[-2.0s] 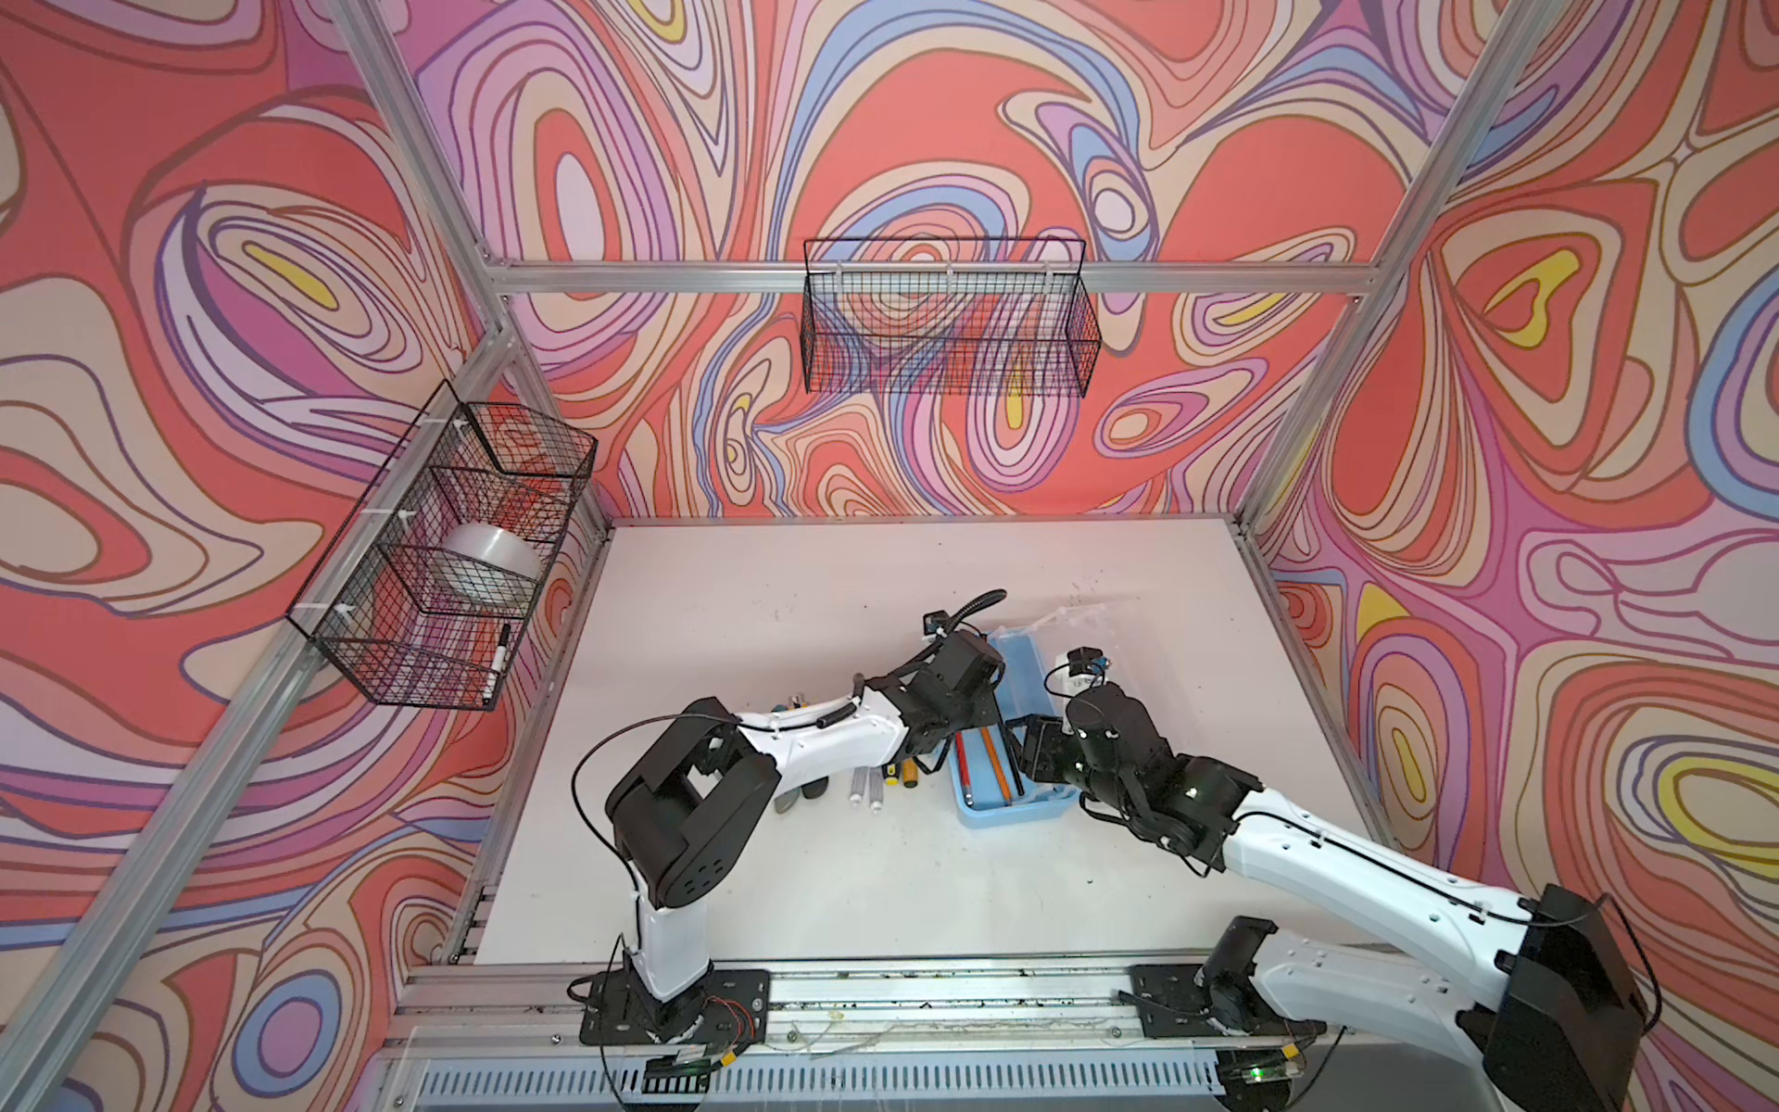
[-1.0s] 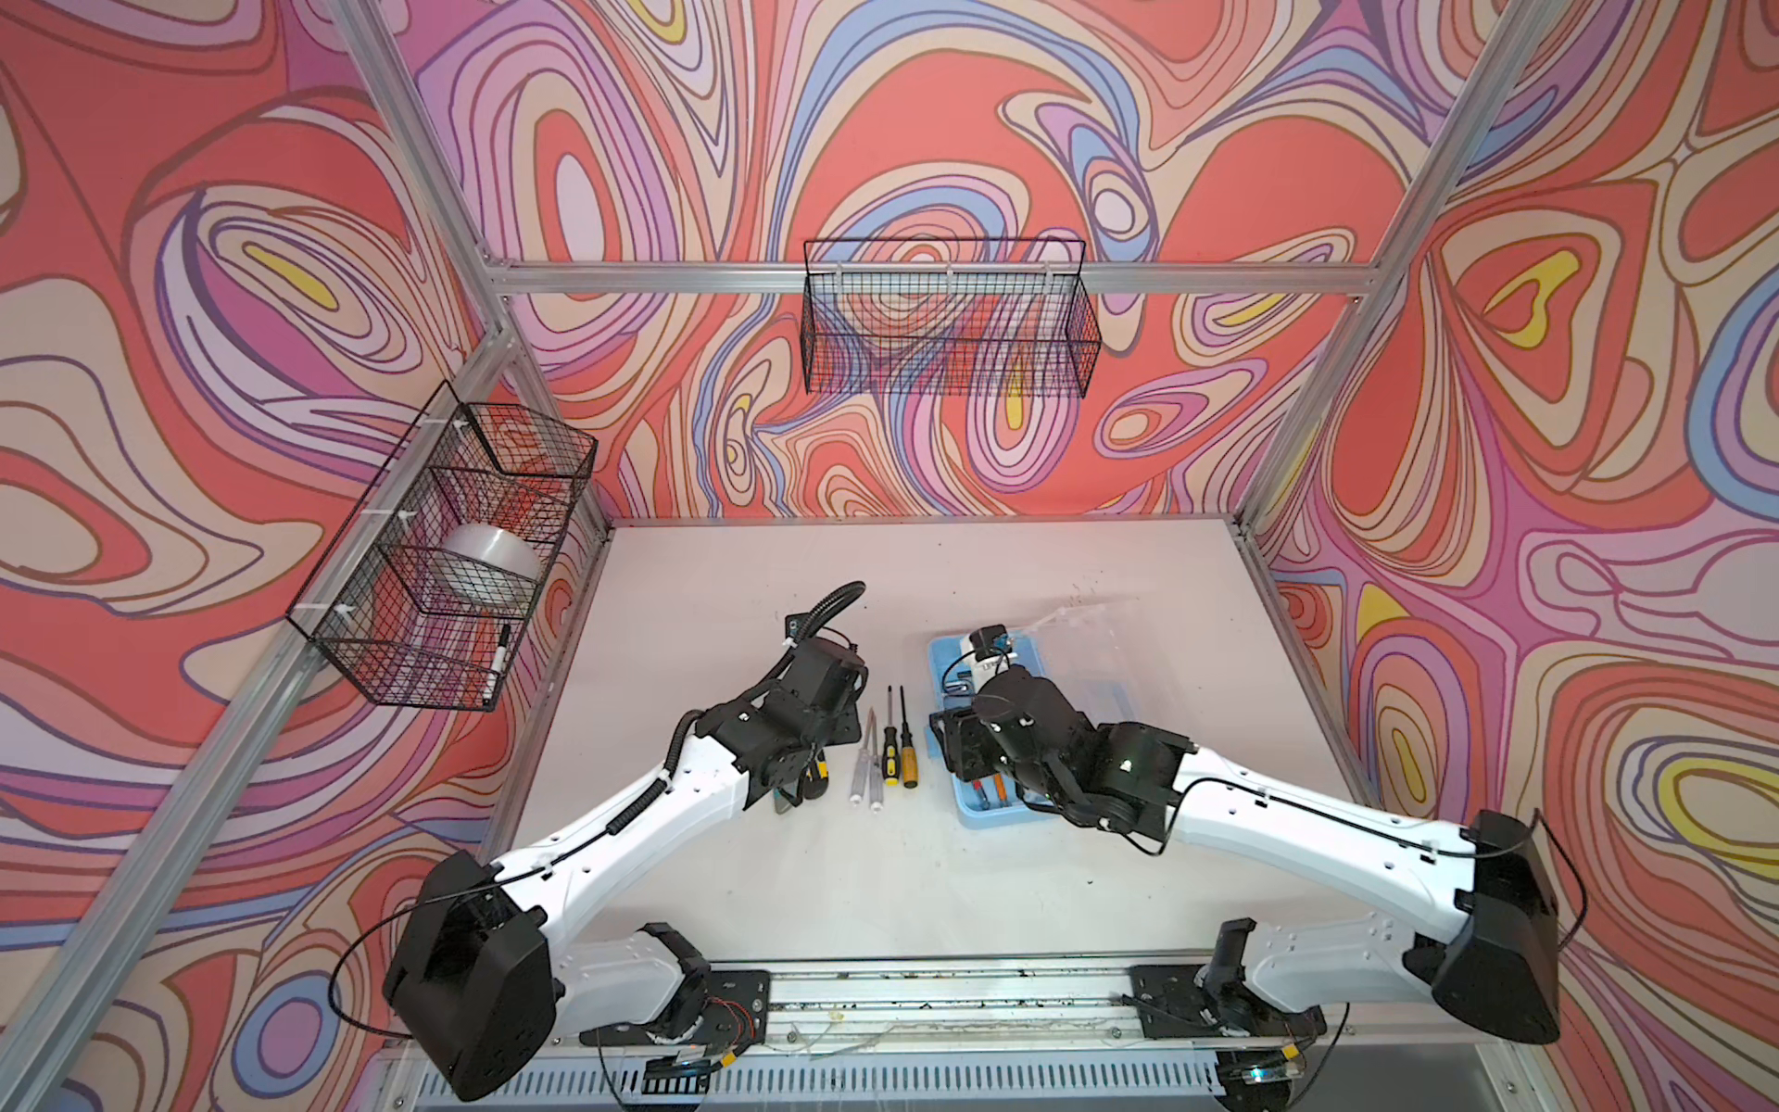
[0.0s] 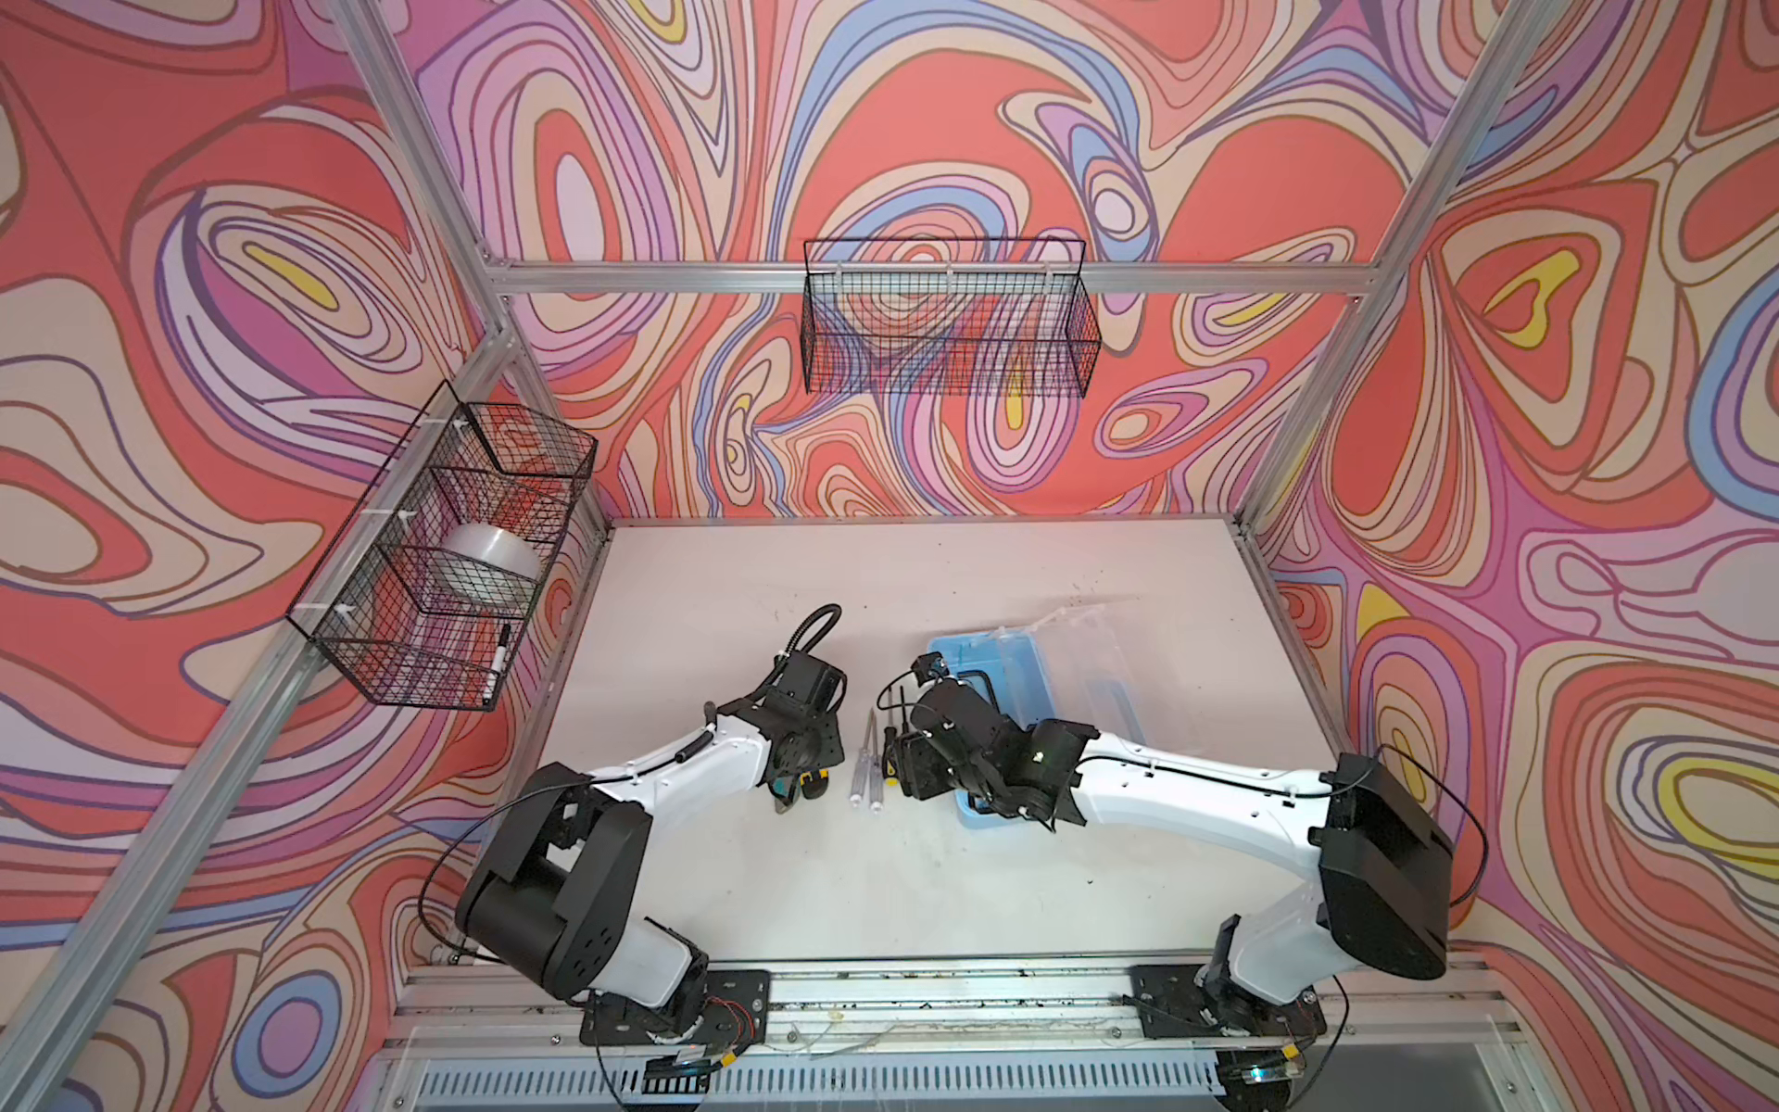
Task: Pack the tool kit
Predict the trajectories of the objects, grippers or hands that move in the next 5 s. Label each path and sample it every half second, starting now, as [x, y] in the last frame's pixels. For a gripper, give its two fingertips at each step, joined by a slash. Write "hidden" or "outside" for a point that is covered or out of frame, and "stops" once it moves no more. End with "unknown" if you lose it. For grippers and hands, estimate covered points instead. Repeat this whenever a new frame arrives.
yellow and black utility knife: [817, 756] [817, 756] [817, 756] [817, 756] [817, 756] [817, 755] [817, 751] [858, 723] [993, 681] [1047, 686] [1060, 689]
robot's left gripper: [802, 749]/[828, 743] [802, 748]/[828, 742] [801, 748]/[826, 741] [799, 748]/[826, 741] [797, 756]/[824, 749] [801, 750]/[824, 745] [803, 747]/[825, 742] [829, 721]/[850, 714] [987, 690]/[1008, 685] [1040, 699]/[1059, 691] [1054, 700]/[1080, 690]
robot's right gripper: [889, 755]/[930, 741] [889, 758]/[930, 744] [887, 758]/[928, 744] [887, 763]/[929, 749] [891, 766]/[932, 753] [893, 766]/[933, 754] [895, 764]/[934, 753] [937, 722]/[977, 715] [1023, 691]/[1065, 691] [1059, 690]/[1103, 692] [1060, 696]/[1105, 698]

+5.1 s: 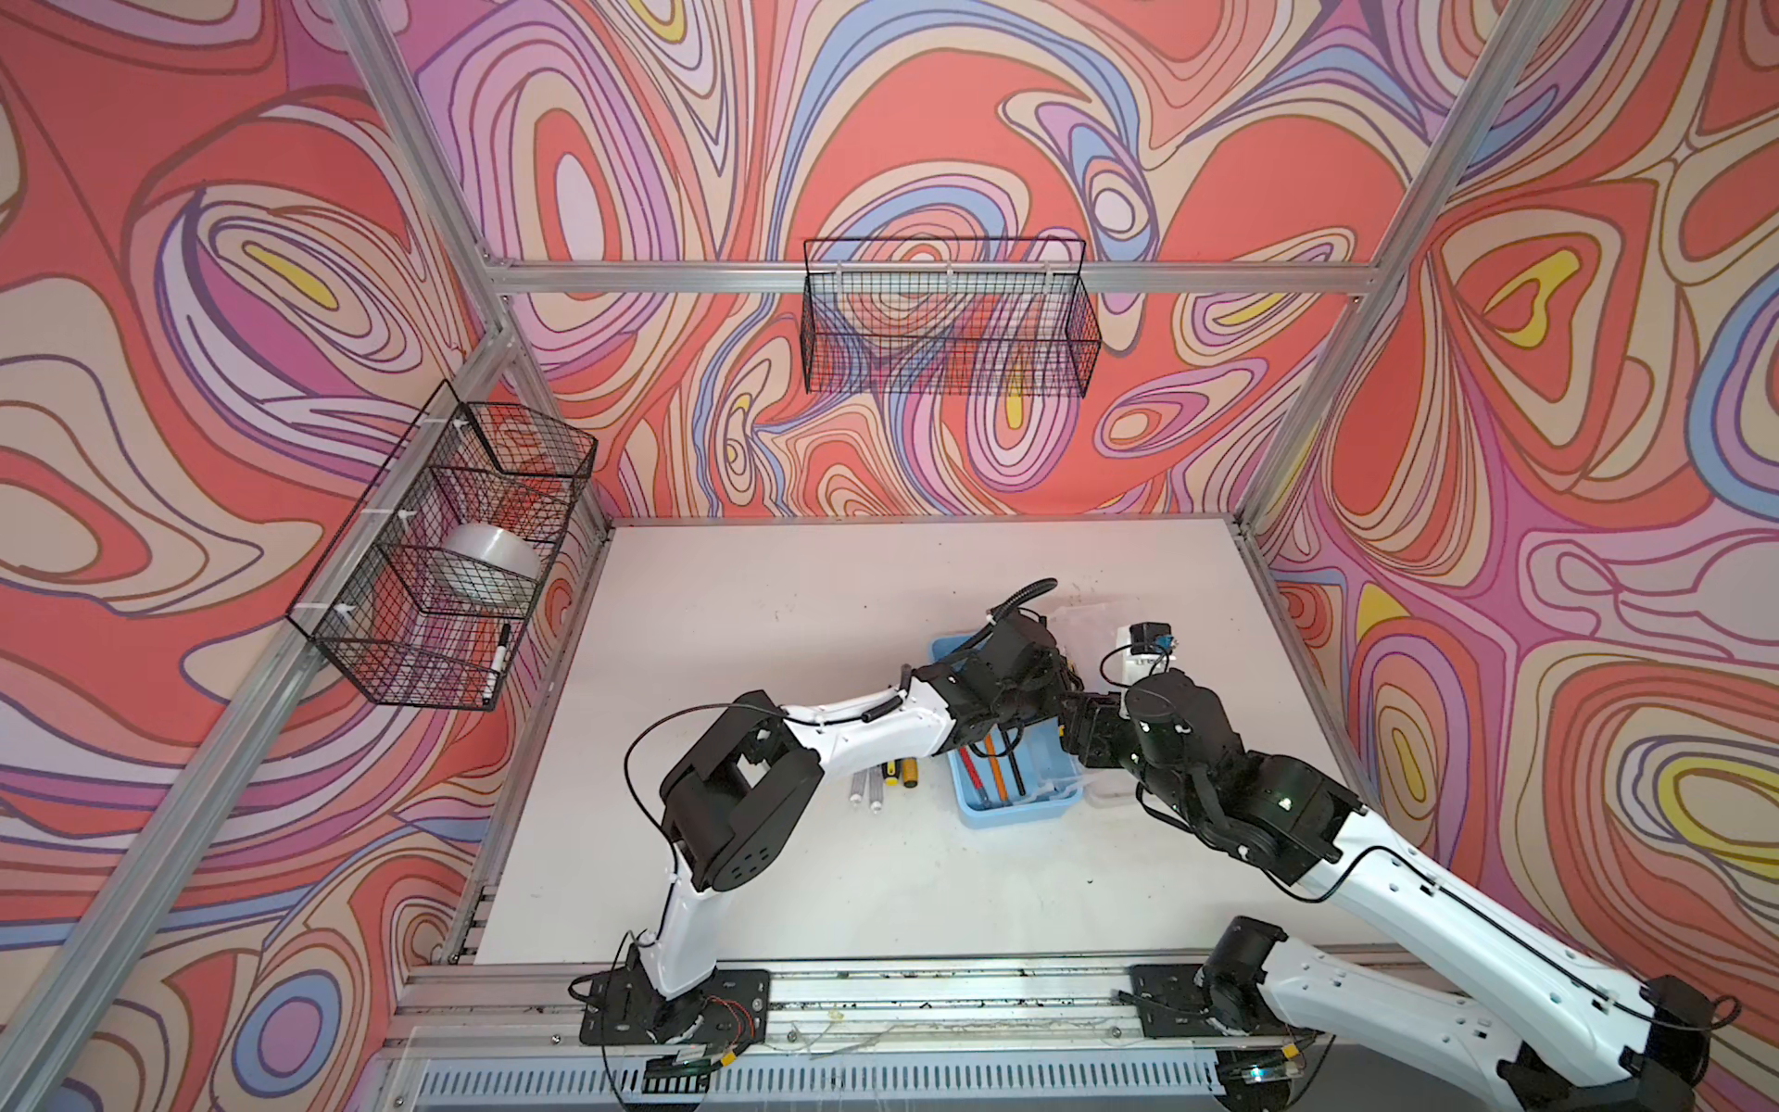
teal utility knife: hidden [781, 770] [781, 770] [781, 770] [781, 770] [781, 770] [781, 770] [784, 767] [789, 739] [948, 645] hidden
robot's left gripper: [1056, 697]/[1083, 687] [994, 653]/[1031, 651] [809, 703]/[847, 697] [757, 745]/[795, 736] [763, 752]/[797, 744] [768, 756]/[799, 750] [772, 756]/[797, 751] [775, 756]/[793, 752] [780, 723]/[797, 718] [941, 663]/[958, 661] [1032, 676]/[1048, 674]
robot's right gripper: [1061, 697]/[1105, 698] [1052, 702]/[1095, 701] [984, 729]/[1025, 726] [942, 759]/[983, 753] [939, 759]/[981, 752] [938, 759]/[981, 753] [937, 759]/[979, 752] [935, 758]/[976, 752] [943, 753]/[983, 748] [1037, 703]/[1080, 706] [1090, 718]/[1135, 722]

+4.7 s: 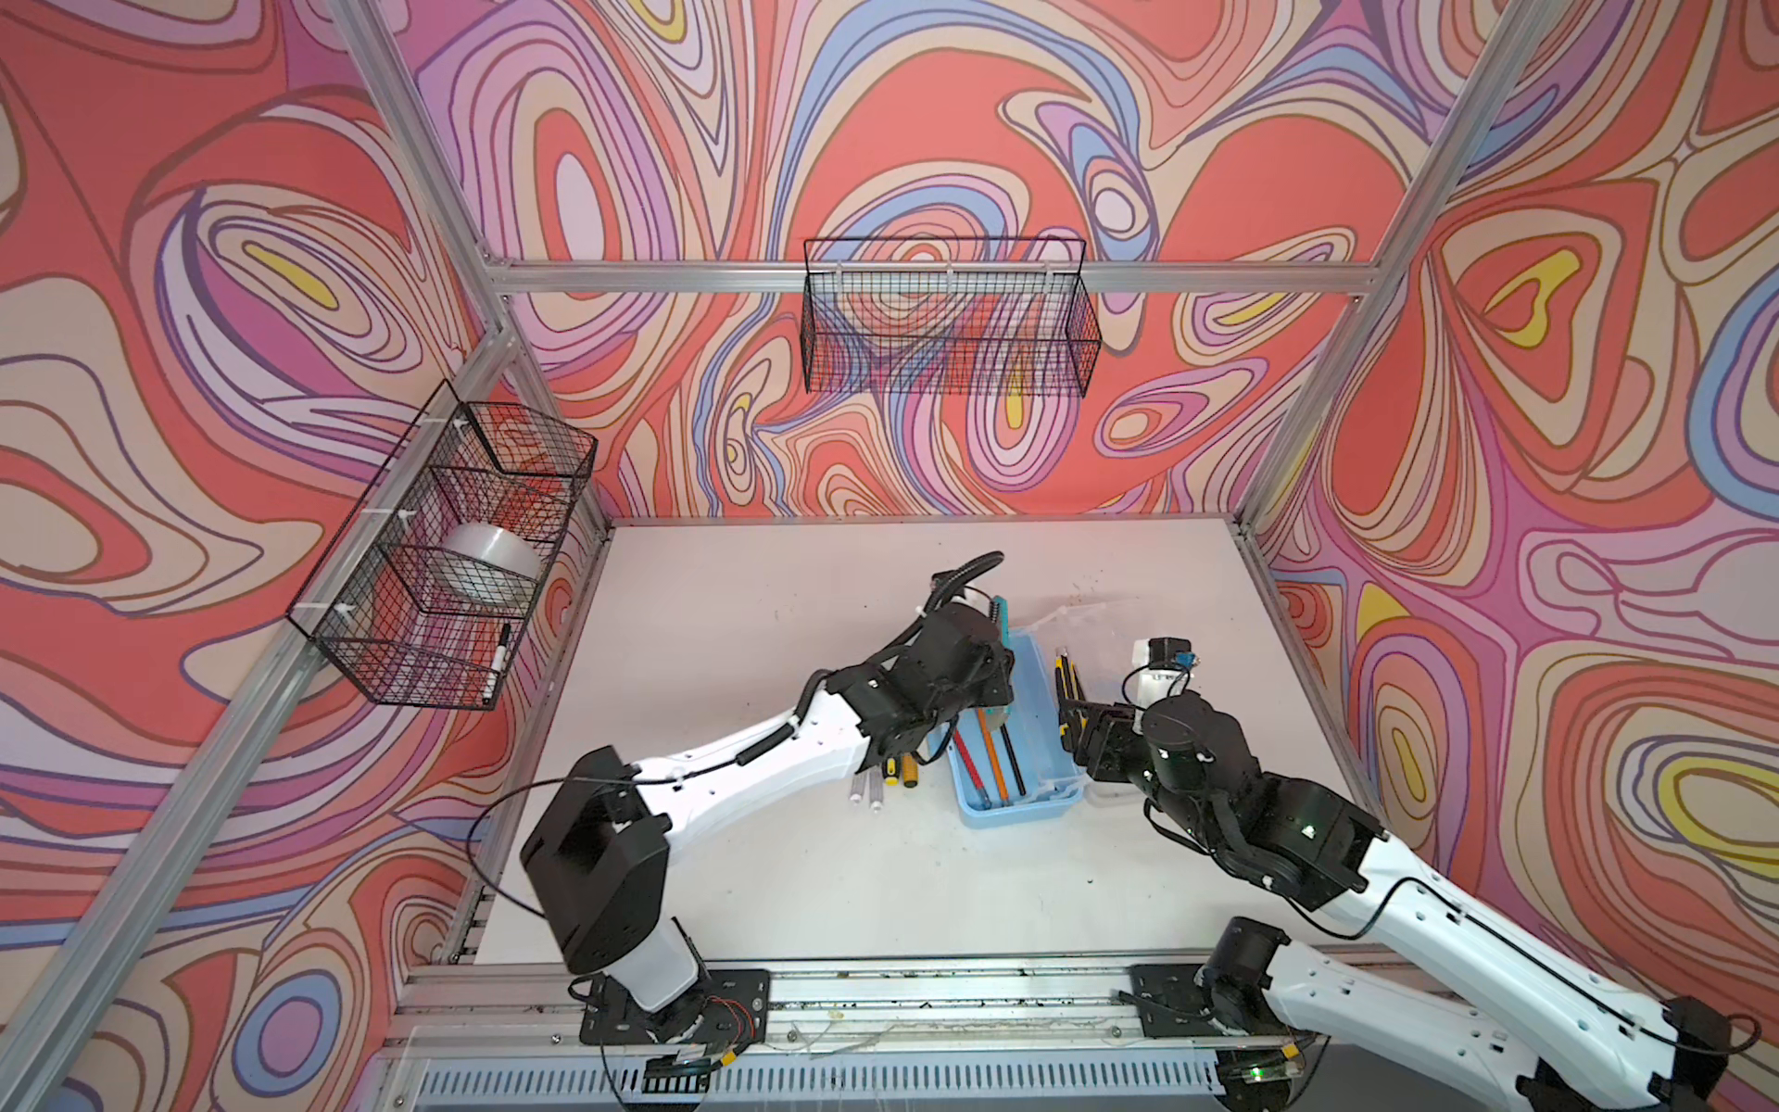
teal utility knife: [1001, 645] hidden hidden [1037, 692] stops
robot's left gripper: [993, 659]/[1010, 658] [1039, 676]/[1055, 674] [1034, 686]/[1059, 682] [1012, 676]/[1039, 674] [876, 682]/[903, 681] [810, 729]/[834, 724] [813, 734]/[833, 729] stops
robot's right gripper: [1067, 705]/[1111, 709] [1090, 726]/[1135, 730] [1078, 732]/[1125, 735] [1066, 725]/[1110, 727] [1000, 712]/[1040, 709] [911, 738]/[941, 733] [894, 757]/[916, 754] [902, 763]/[918, 761] [898, 764]/[915, 762] stops

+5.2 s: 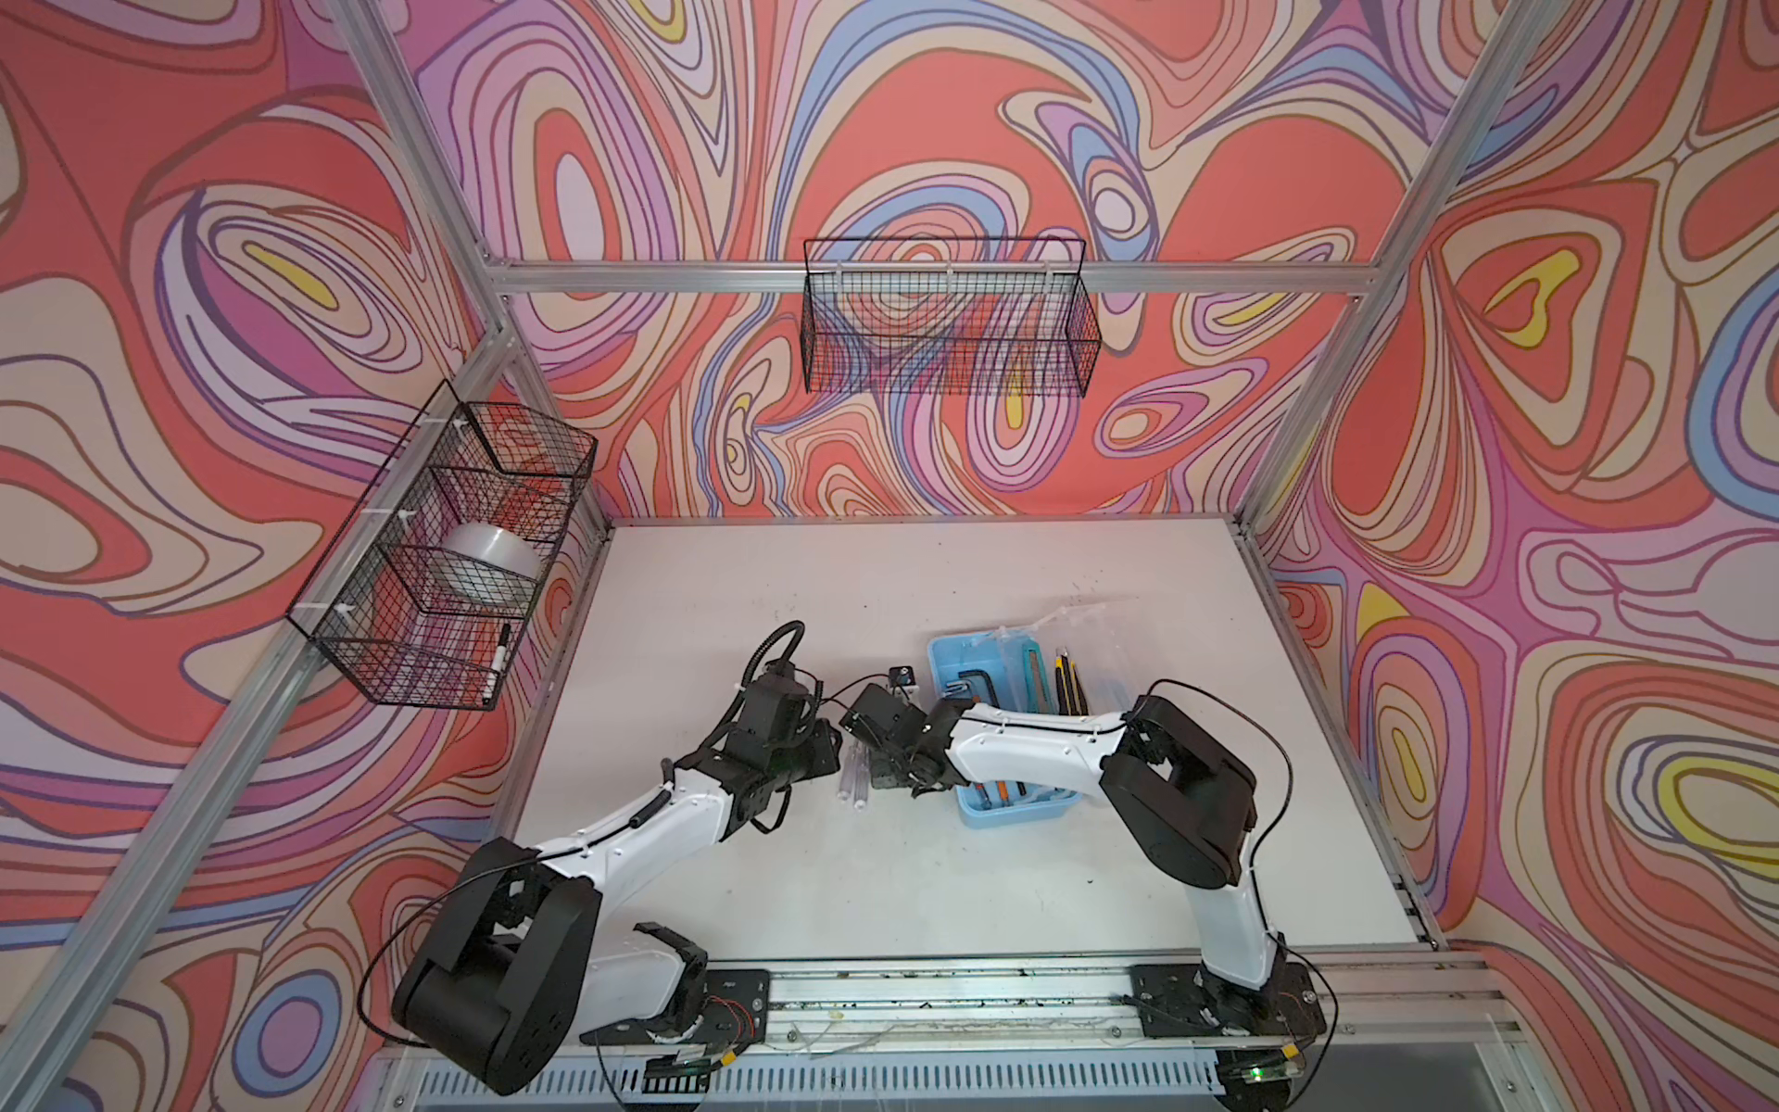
robot's left gripper: [821, 742]/[838, 738] [821, 741]/[839, 736] [821, 738]/[839, 734] [822, 738]/[839, 734] [824, 736]/[842, 732] [826, 733]/[844, 729] [843, 733]/[861, 733] [830, 758]/[847, 759] [833, 765]/[850, 765] stops
robot's right gripper: [893, 761]/[905, 759] [896, 750]/[908, 748] [1014, 673]/[1027, 671] [1106, 697]/[1119, 695] [1112, 709]/[1125, 707] [1103, 699]/[1131, 695] [1058, 687]/[1083, 684] [1042, 720]/[1066, 718] [1043, 717]/[1068, 715] [1048, 725]/[1073, 723] [1050, 729]/[1074, 728]

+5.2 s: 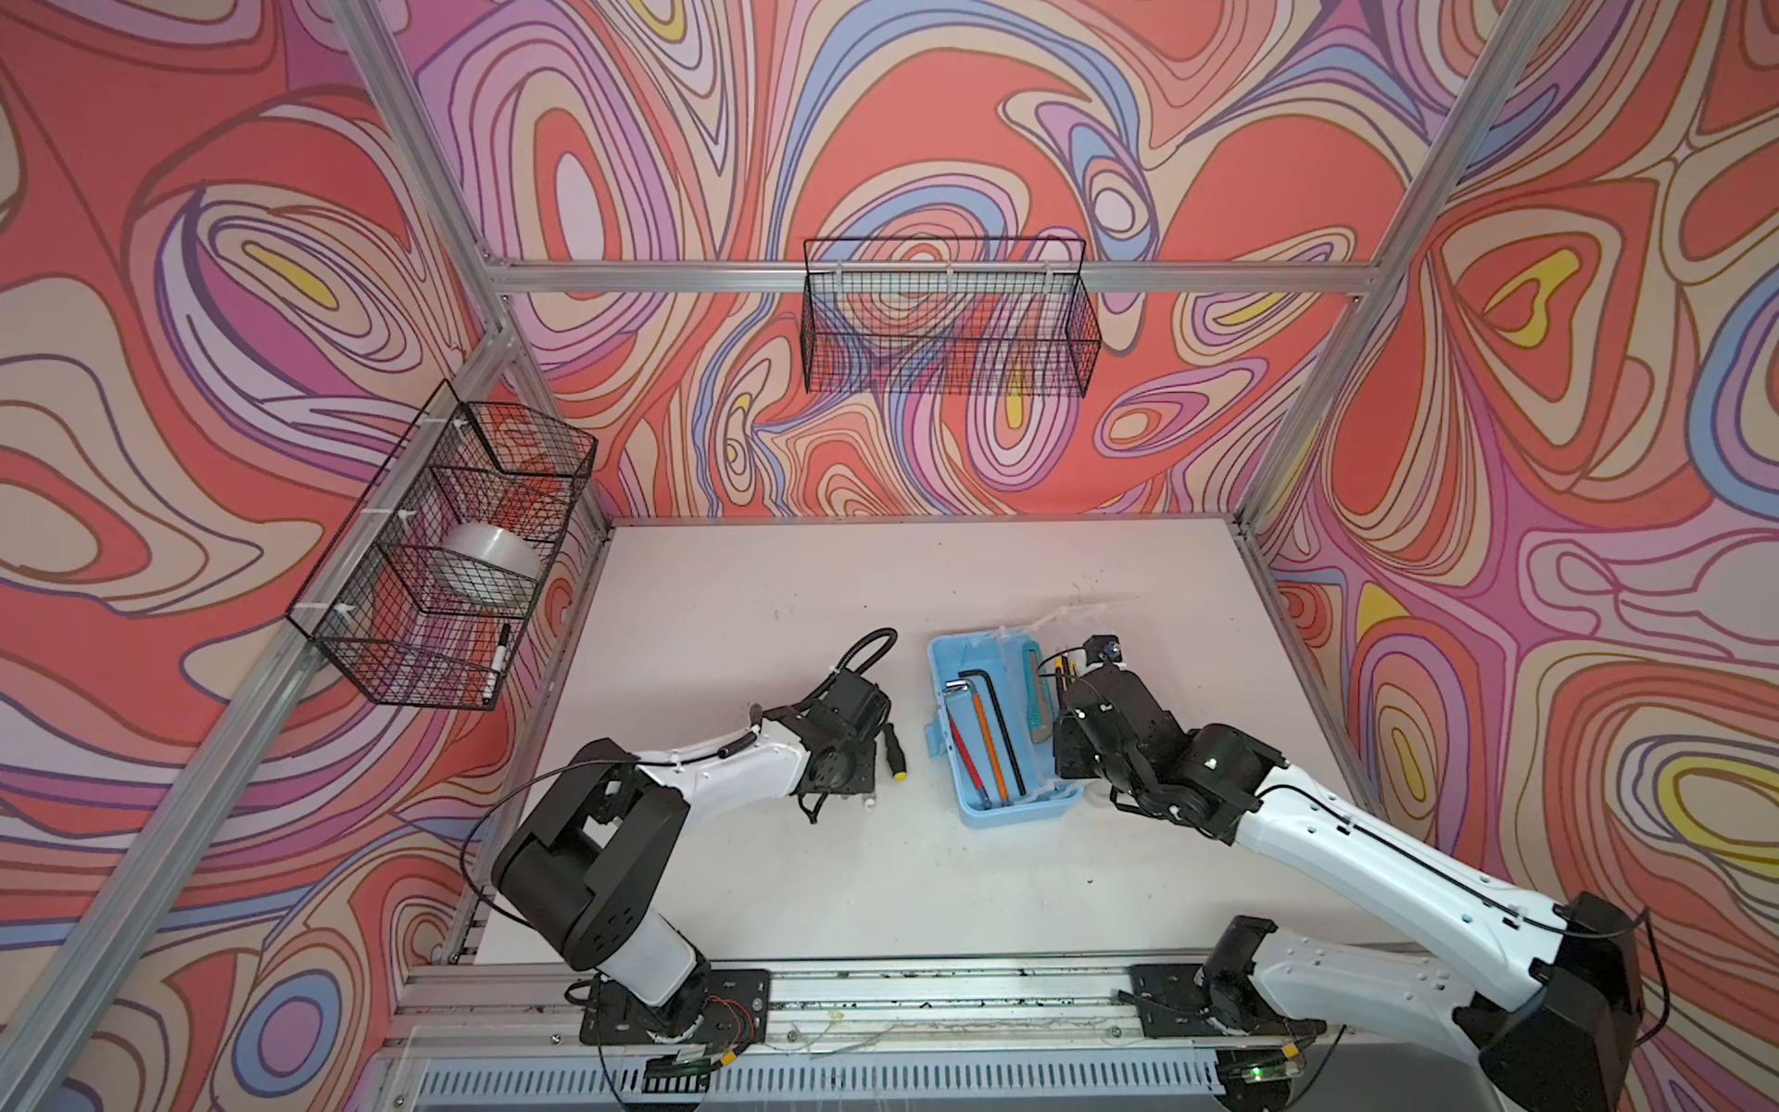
clear-handled screwdriver: [853, 756] [920, 678] [1067, 637] [1092, 670] hidden [1098, 687] stops
robot's left gripper: [844, 771]/[852, 771] [920, 708]/[929, 708] [1070, 674]/[1078, 673] [1101, 692]/[1109, 690] [1102, 691]/[1124, 684] [999, 664]/[1026, 666] [823, 724]/[849, 721] [825, 751]/[846, 745] stops
robot's right gripper: [1055, 726]/[1080, 726] [1090, 698]/[1116, 702] [1133, 695]/[1159, 701] [1152, 707]/[1178, 713] [1152, 717]/[1181, 724] [1090, 713]/[1111, 715] [924, 725]/[951, 719] [875, 744]/[897, 739] stops

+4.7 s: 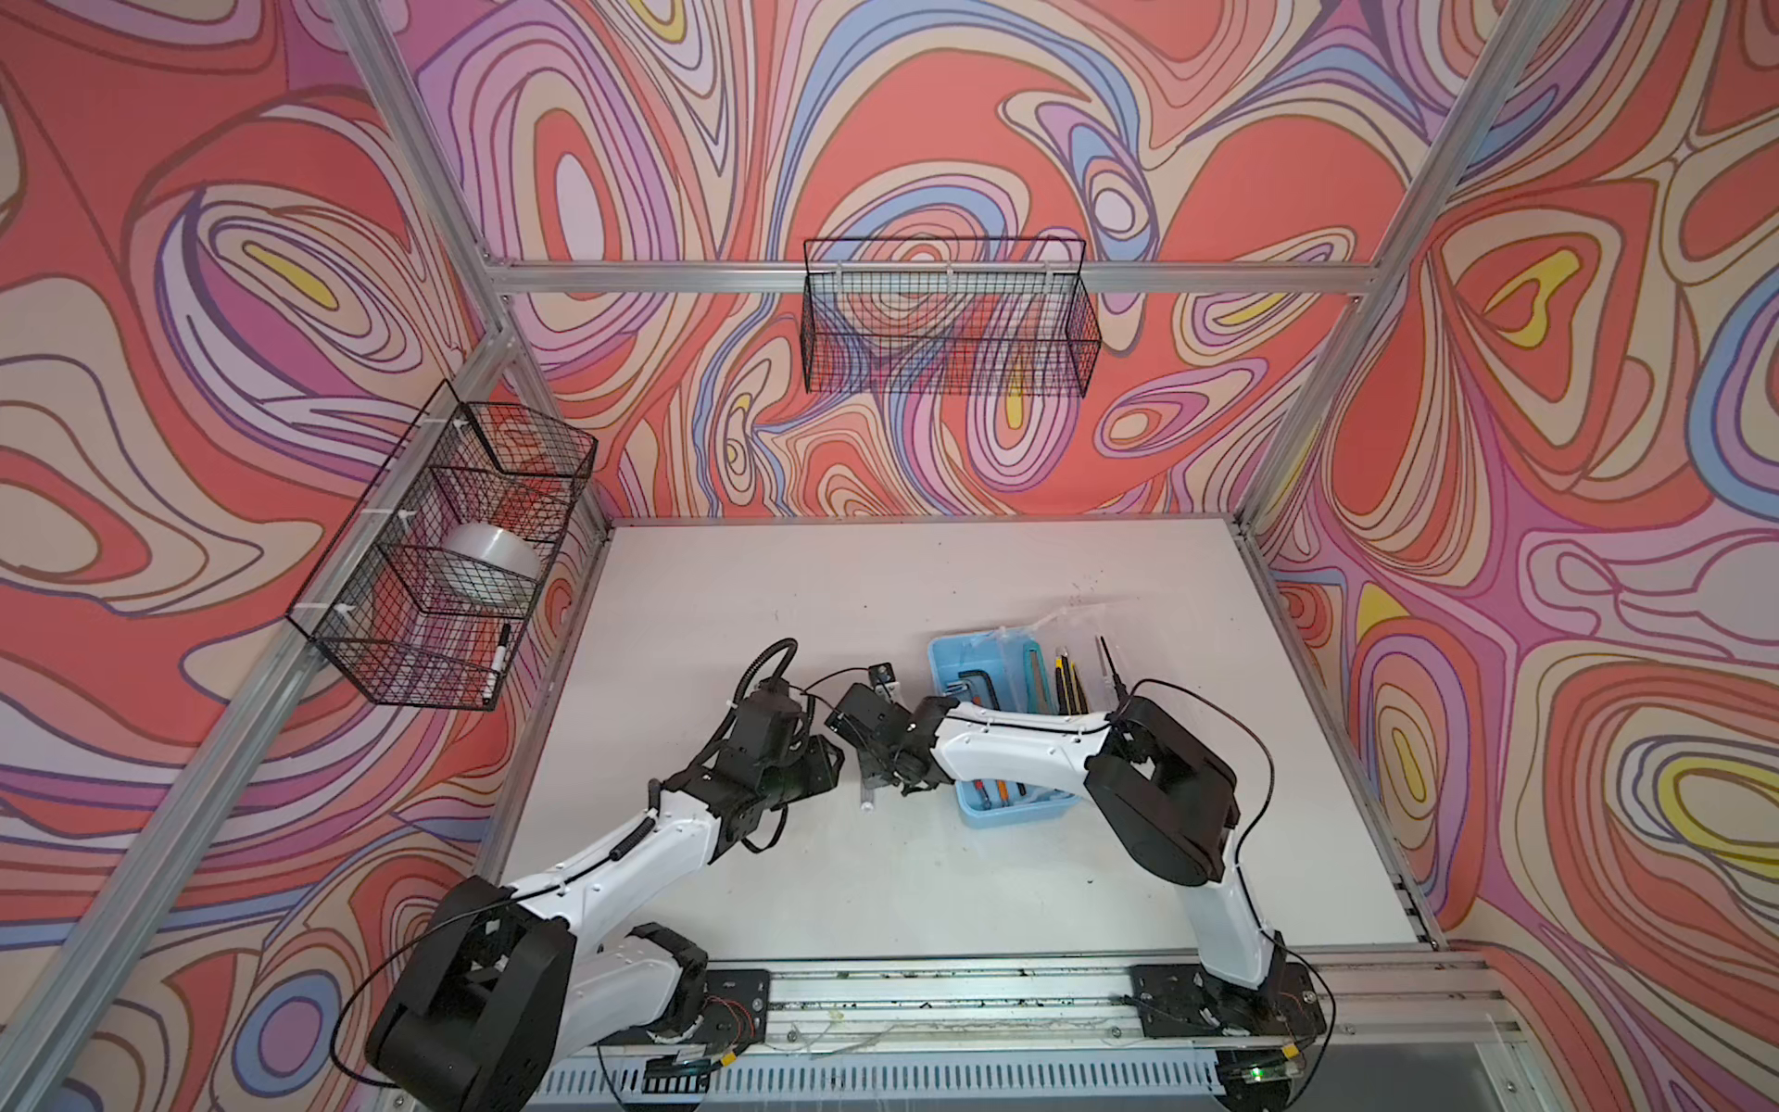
robot's left gripper: [822, 762]/[841, 756] [824, 759]/[842, 752] [825, 747]/[843, 742] [826, 744]/[845, 738] [829, 746]/[847, 740] [833, 742]/[850, 736] [839, 748]/[860, 743] [842, 755]/[864, 753] [844, 764]/[870, 765] [856, 773]/[876, 773] [862, 773]/[870, 773]
robot's right gripper: [882, 756]/[899, 751] [882, 757]/[895, 753] [931, 700]/[946, 697] [1117, 676]/[1134, 675] [1139, 692]/[1155, 691] [1137, 692]/[1165, 692] [1134, 675]/[1154, 677] [1086, 722]/[1105, 723] stops

